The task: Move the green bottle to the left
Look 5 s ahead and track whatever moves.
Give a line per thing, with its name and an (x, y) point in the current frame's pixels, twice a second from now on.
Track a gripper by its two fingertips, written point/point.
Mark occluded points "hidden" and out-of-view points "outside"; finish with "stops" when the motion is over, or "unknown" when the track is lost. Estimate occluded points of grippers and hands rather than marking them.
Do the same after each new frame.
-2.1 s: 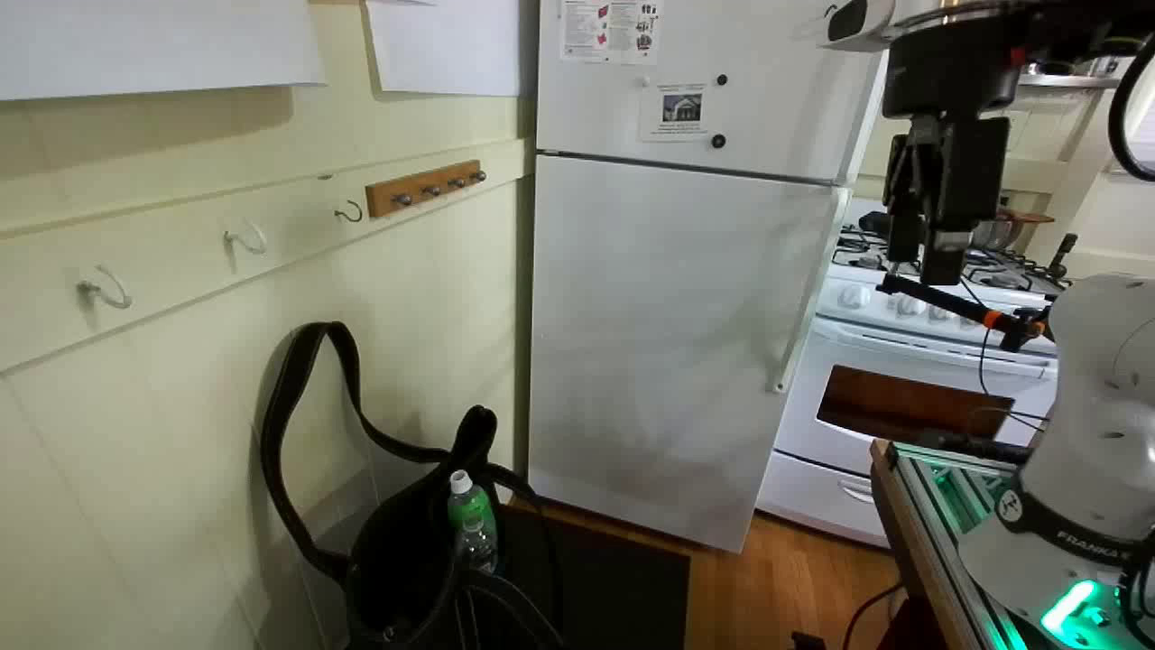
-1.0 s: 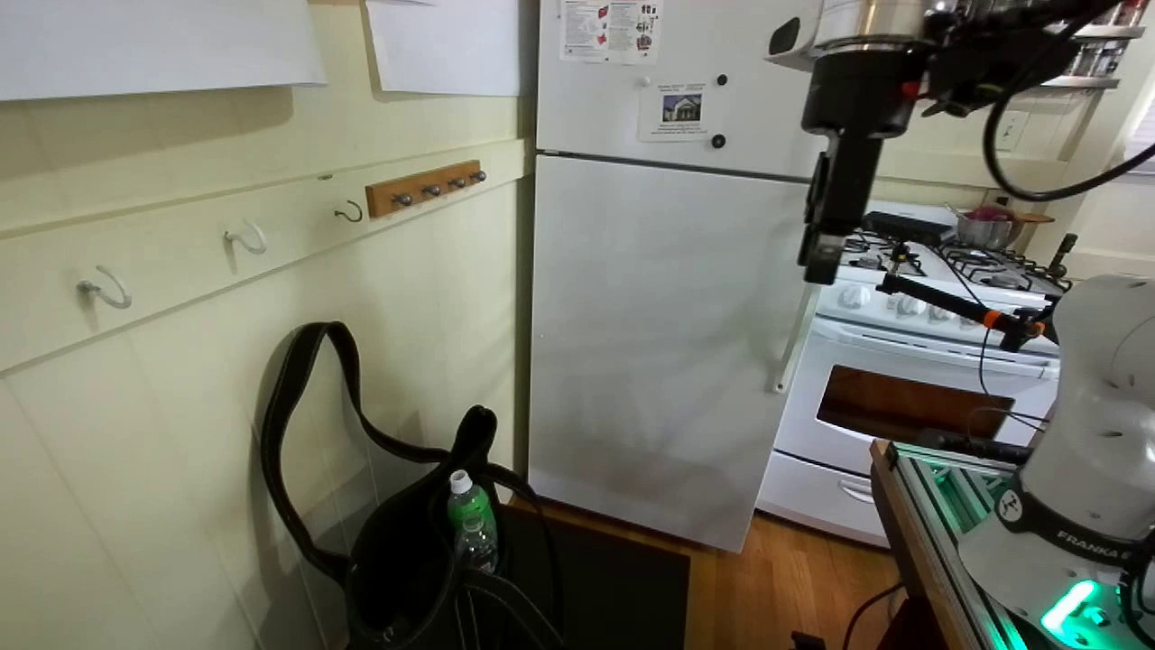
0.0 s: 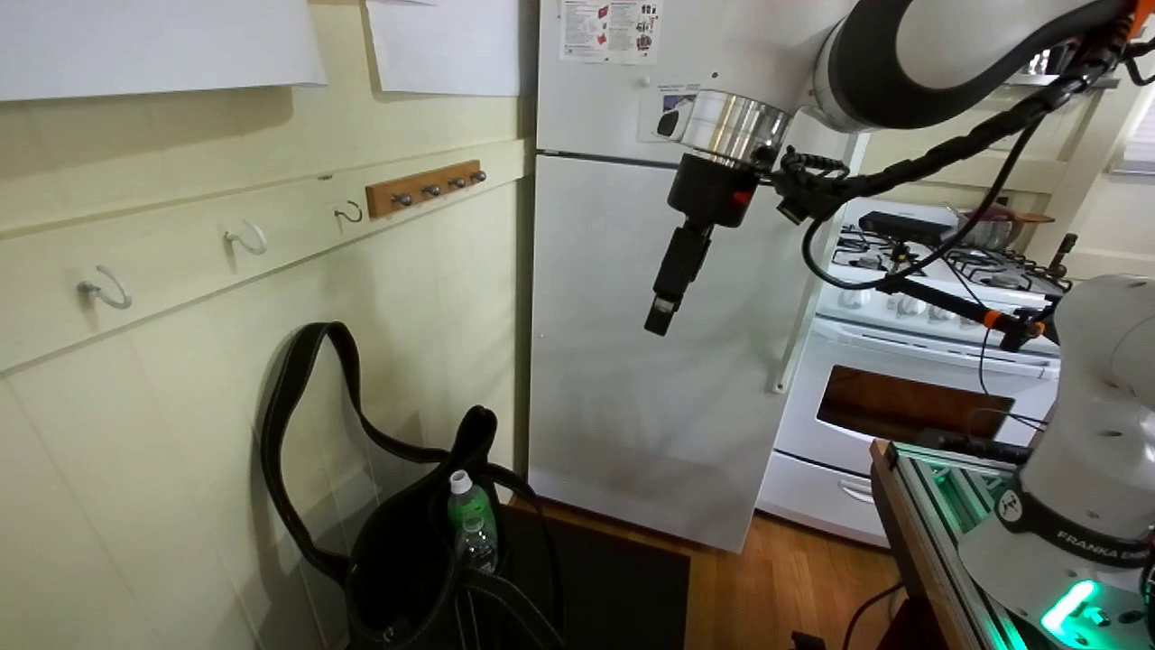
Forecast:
gripper: (667, 309)/(655, 332) (650, 313)/(634, 335) (608, 345)/(590, 371) (582, 381)/(566, 414) (553, 405)/(537, 441) (549, 409)/(532, 444) (537, 412)/(518, 446) (512, 431)/(496, 466) (490, 452)/(476, 490) (468, 459)/(454, 498) (464, 466)/(451, 505)

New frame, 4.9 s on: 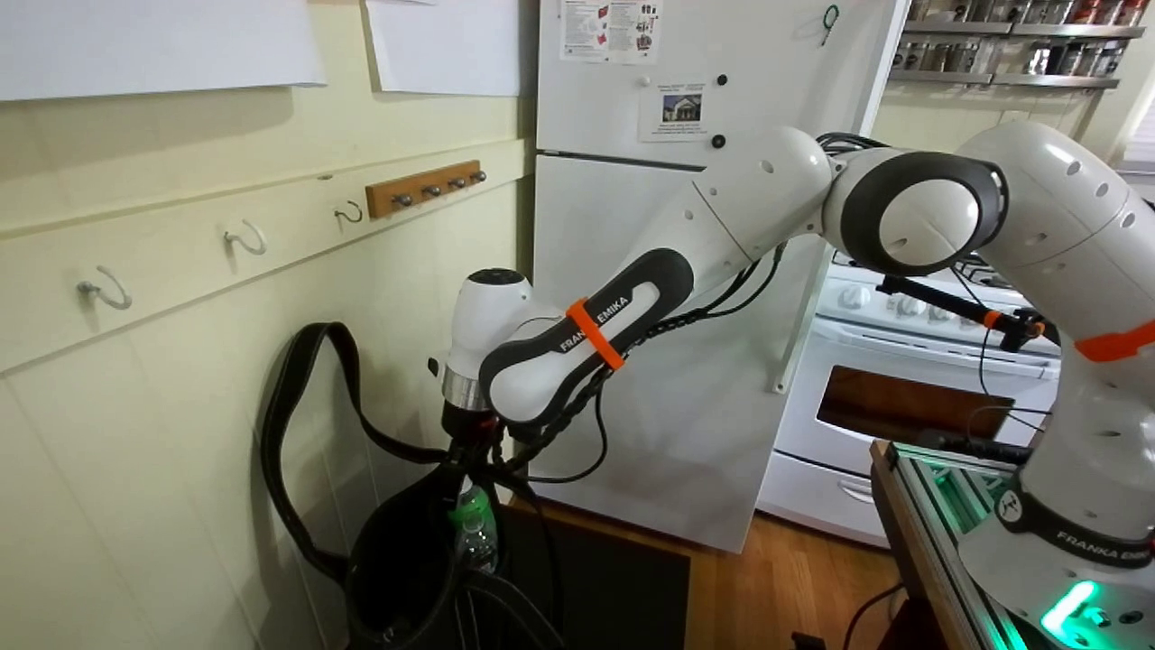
green bottle: (473, 522) (473, 522) (473, 522) (471, 514) (482, 490) (495, 461) (510, 430) (514, 433) (524, 478) (530, 512) (512, 522)
gripper: (464, 467)/(451, 504) (461, 473)/(451, 502) (462, 478)/(456, 494) (460, 472)/(454, 488) (464, 439)/(456, 454) (482, 410)/(473, 424) (498, 375)/(489, 389) (500, 372)/(491, 386) (506, 413)/(500, 428) (509, 445)/(505, 462) (489, 456)/(486, 474)

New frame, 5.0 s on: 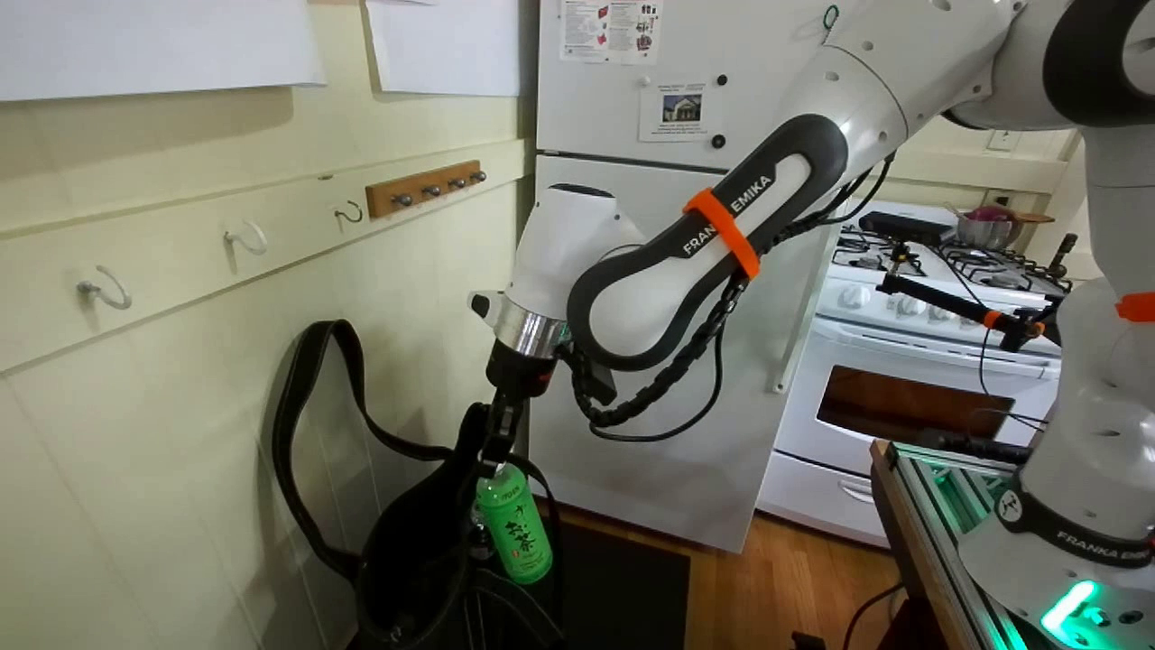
green bottle: (512, 522) (480, 515) (466, 511) (462, 514) (470, 517) (479, 520) (480, 515) (465, 516) (472, 528) (481, 541) (487, 552)
gripper: (489, 456)/(486, 474) (459, 454)/(457, 471) (445, 452)/(442, 469) (433, 457)/(429, 474) (426, 457)/(421, 474) (442, 465)/(438, 482) (448, 457)/(442, 472) (439, 456)/(430, 470) (451, 475)/(442, 489) (457, 488)/(447, 503) (472, 504)/(462, 519)

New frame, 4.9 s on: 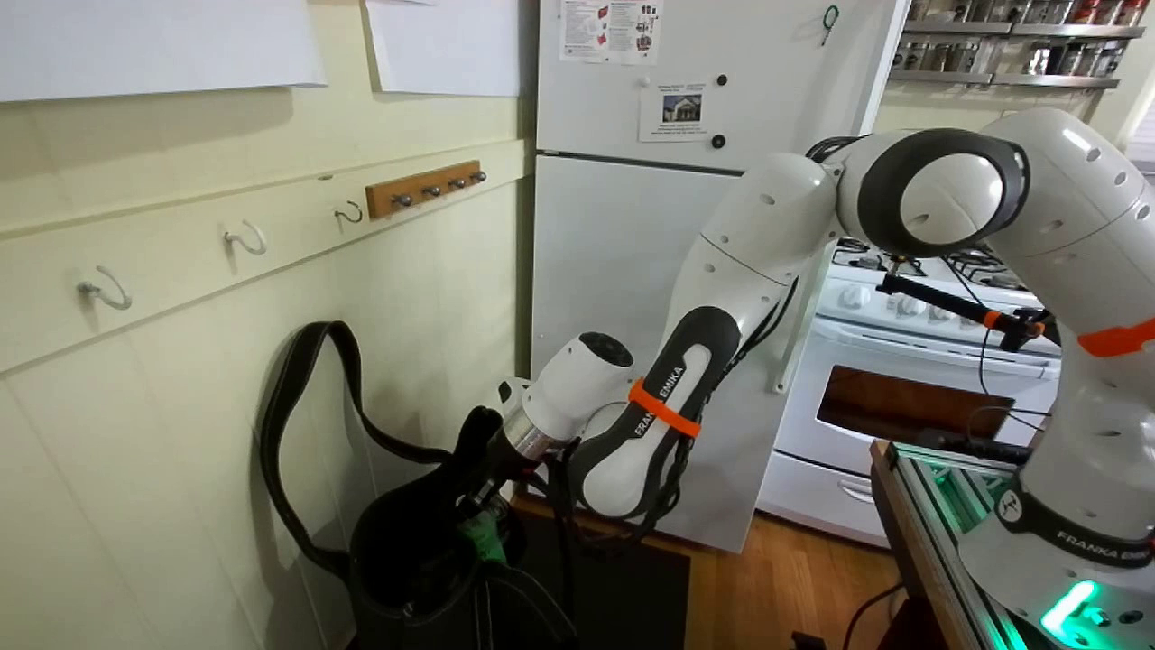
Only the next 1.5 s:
gripper: (468, 501)/(458, 516) (482, 500)/(465, 523) (504, 462)/(476, 496) (545, 443)/(521, 478)

